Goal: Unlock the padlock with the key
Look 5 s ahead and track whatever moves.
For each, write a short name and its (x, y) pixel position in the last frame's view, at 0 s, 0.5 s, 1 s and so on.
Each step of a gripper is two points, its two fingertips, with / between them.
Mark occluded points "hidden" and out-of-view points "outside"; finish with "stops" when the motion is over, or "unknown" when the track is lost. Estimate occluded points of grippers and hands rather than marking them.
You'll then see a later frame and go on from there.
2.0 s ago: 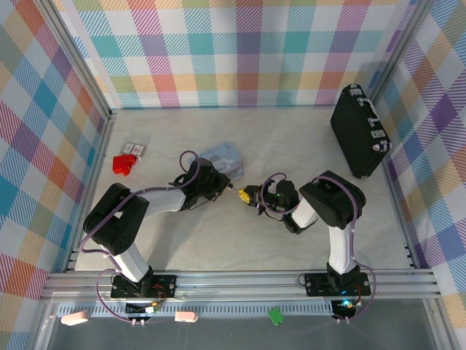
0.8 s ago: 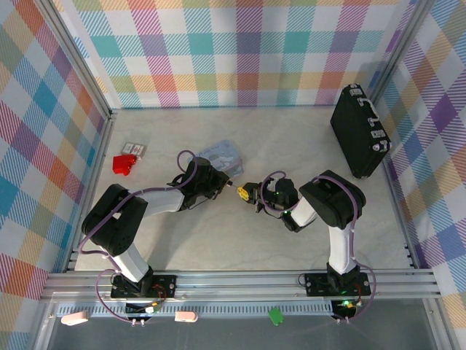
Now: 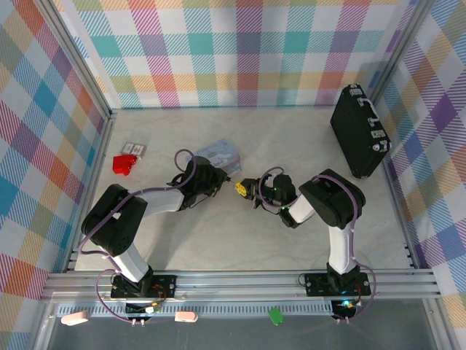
robot's right gripper: (236, 184)/(236, 184) (239, 182)/(238, 183) (238, 181)/(238, 181) (236, 182)/(236, 182) (233, 184)/(233, 185) (233, 184)/(233, 184) (233, 181)/(233, 181) (234, 184)/(234, 185) (233, 187)/(233, 187) (233, 185)/(234, 186) (237, 191)/(238, 198)

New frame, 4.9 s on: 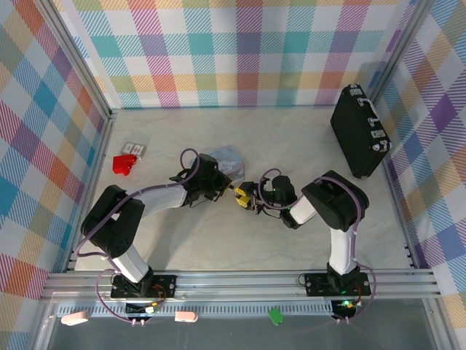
small silver key: (234, 190) (230, 189) (229, 190) (228, 191) (228, 191) (228, 191) (228, 191) (228, 191) (228, 191) (228, 193) (227, 198)
robot's left gripper: (228, 184)/(229, 183) (222, 182)/(223, 180) (221, 184)/(222, 182) (221, 185)/(222, 184) (222, 185)/(223, 184) (222, 186)/(223, 184) (223, 186)/(224, 184) (223, 186)/(224, 184) (223, 186)/(224, 184) (222, 185)/(223, 184) (223, 193)/(224, 191)
robot's right gripper: (235, 189)/(236, 196) (241, 193)/(245, 197) (234, 200)/(240, 195) (231, 198)/(235, 191) (229, 195)/(233, 189) (228, 194)/(231, 189) (229, 194)/(231, 191) (229, 194)/(231, 191) (229, 193)/(230, 191) (229, 193)/(229, 192) (228, 203)/(228, 203)

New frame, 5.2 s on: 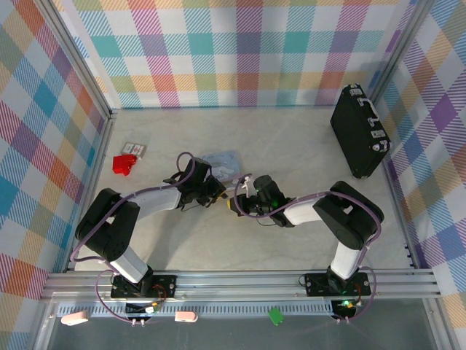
robot's left gripper: (223, 193)/(224, 191) (217, 196)/(224, 187) (192, 182)/(206, 173) (188, 183)/(204, 175) (192, 185)/(206, 176) (193, 186)/(207, 177) (194, 186)/(207, 177) stops
robot's right gripper: (228, 203)/(228, 203) (229, 205)/(229, 205) (231, 206)/(231, 206) (231, 207)/(233, 206) (233, 202)/(239, 202) (225, 190)/(232, 189) (226, 197)/(232, 195) (224, 196)/(231, 194) (224, 194)/(226, 194) (222, 191)/(225, 191) (222, 189)/(224, 190)

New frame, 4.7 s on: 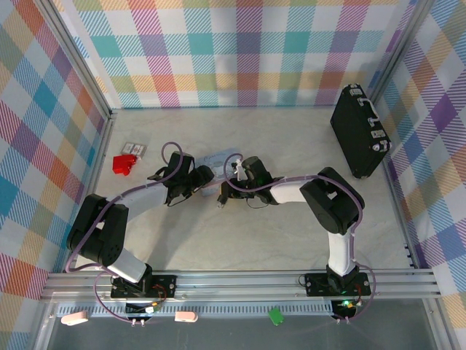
small black padlock: (223, 198) (225, 197) (227, 197) (229, 196) (233, 192) (249, 190) (264, 192) (271, 192) (275, 190) (279, 189) (280, 188)
small silver key: (220, 205) (222, 204) (224, 204) (225, 203) (228, 198) (243, 196) (259, 198) (267, 198) (273, 197) (279, 196) (281, 196)
robot's left gripper: (197, 187)/(210, 177) (197, 187)/(210, 176) (199, 189)/(211, 177) (202, 191)/(214, 179) (203, 191)/(214, 179) (204, 191)/(216, 178) (203, 188)/(215, 176) (195, 187)/(210, 175) (158, 194)/(178, 182) (140, 197)/(165, 186) (136, 191)/(161, 180)
robot's right gripper: (221, 190)/(224, 190) (224, 189)/(224, 190) (229, 190)/(229, 190) (232, 190)/(232, 190) (237, 186)/(237, 186) (249, 181)/(250, 181) (266, 185)/(267, 185) (277, 194)/(278, 194) (285, 191)/(285, 192) (288, 188)/(288, 188) (289, 173)/(296, 175)

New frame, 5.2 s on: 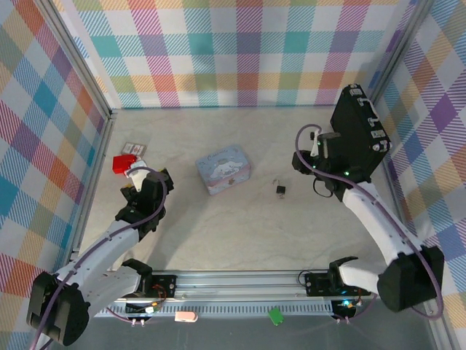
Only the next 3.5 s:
robot's left gripper: (131, 184)/(157, 172) (132, 176)/(159, 167) (136, 176)/(162, 169) (143, 174)/(169, 170) stops
robot's right gripper: (297, 157)/(307, 159) (300, 162)/(325, 162) (307, 168)/(334, 168) (311, 171)/(338, 174) (314, 174)/(340, 176) (307, 169)/(332, 168) (309, 168)/(333, 168) (311, 167)/(335, 168)

